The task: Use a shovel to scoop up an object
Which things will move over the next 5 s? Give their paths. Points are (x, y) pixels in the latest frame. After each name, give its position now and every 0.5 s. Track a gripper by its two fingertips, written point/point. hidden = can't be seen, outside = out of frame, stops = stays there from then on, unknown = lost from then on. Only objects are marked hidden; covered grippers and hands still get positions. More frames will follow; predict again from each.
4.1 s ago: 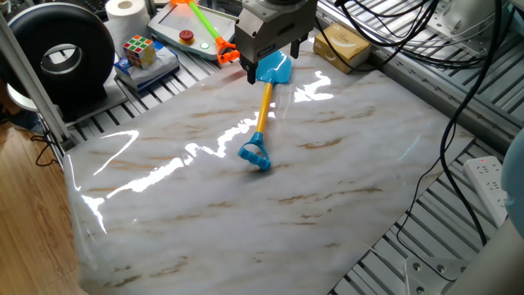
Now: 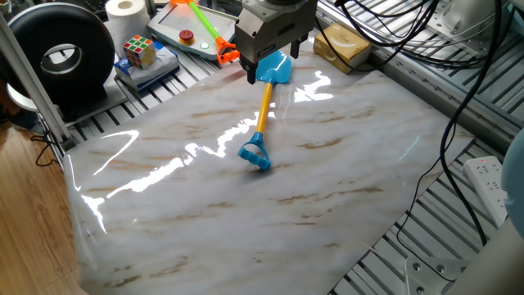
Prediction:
gripper: (255, 81)/(296, 60) (278, 70)/(280, 69) (289, 68)/(291, 65) (287, 67)/(289, 65) (285, 64)/(286, 61) (273, 63)/(273, 60) (264, 59)/(264, 57) (265, 70)/(265, 67) (286, 78)/(288, 75) (286, 75)/(287, 72) (285, 67)/(287, 64)

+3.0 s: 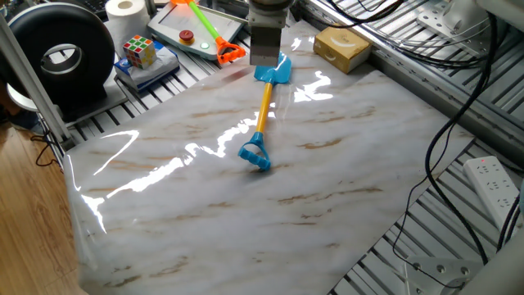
gripper: (264, 60)/(264, 57) (266, 71)/(266, 69) (287, 77)/(289, 75) (285, 75)/(286, 72) (285, 67)/(287, 64) (278, 68)/(279, 65) (276, 69)/(278, 66) (275, 69)/(277, 67) (264, 74)/(265, 72) (244, 69)/(246, 67) (256, 76)/(257, 74)

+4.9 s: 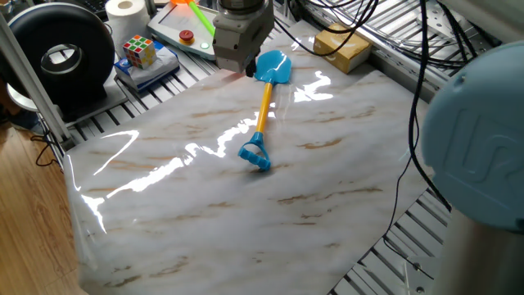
gripper: (252, 75)/(254, 73) (253, 76)/(255, 74) (252, 79)/(254, 77) (265, 81)/(267, 79) (273, 79)/(274, 76) (267, 80)/(269, 78) (248, 78)/(250, 77) (246, 78)/(248, 76) (247, 79)/(249, 78) (263, 98)/(264, 96) (257, 116)/(258, 114)

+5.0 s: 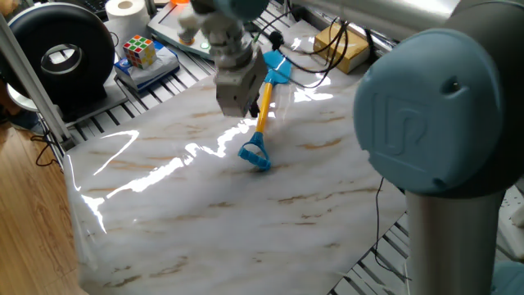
blue toy shovel with yellow shaft: (264, 110) (264, 110) (264, 110) (264, 110) (264, 110) (255, 107) (251, 106) (257, 109) (257, 109) (257, 109) (251, 106)
gripper: (257, 115)/(258, 113) (264, 123)/(264, 121) (269, 126)/(269, 123) (273, 136)/(274, 134) (270, 140)/(271, 138) (258, 138)/(259, 136) (246, 132)/(247, 130) (241, 121)/(242, 120) (257, 122)/(258, 120) (264, 133)/(265, 131) (251, 135)/(252, 133)

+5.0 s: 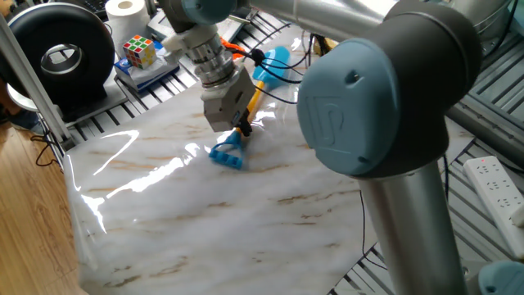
blue toy shovel with yellow shaft: (251, 106) (238, 102) (237, 102) (237, 102) (237, 102) (237, 102) (239, 102) (242, 102) (247, 103) stops
gripper: (250, 135)/(251, 133) (237, 130)/(238, 128) (232, 116)/(233, 115) (229, 108)/(230, 107) (229, 87)/(230, 85) (230, 76)/(231, 74) (240, 73)/(241, 71) (255, 74)/(255, 72) (266, 77)/(266, 74) (248, 74)/(248, 72) (252, 79)/(252, 76)

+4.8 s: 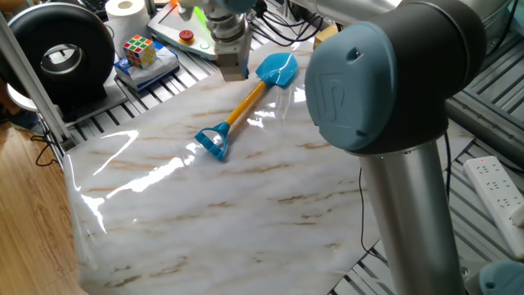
blue toy shovel with yellow shaft: (247, 103) (254, 105) (258, 106) (258, 107) (258, 107) (264, 109) (267, 111) stops
gripper: (247, 77)/(248, 75) (266, 83)/(266, 81) (276, 88)/(276, 86) (264, 84)/(264, 82) (270, 84)/(270, 82) (278, 88)/(278, 86) (284, 92)/(284, 90) (283, 93)/(283, 91) (244, 94)/(244, 93) (216, 114)/(216, 110) (222, 117)/(217, 110)

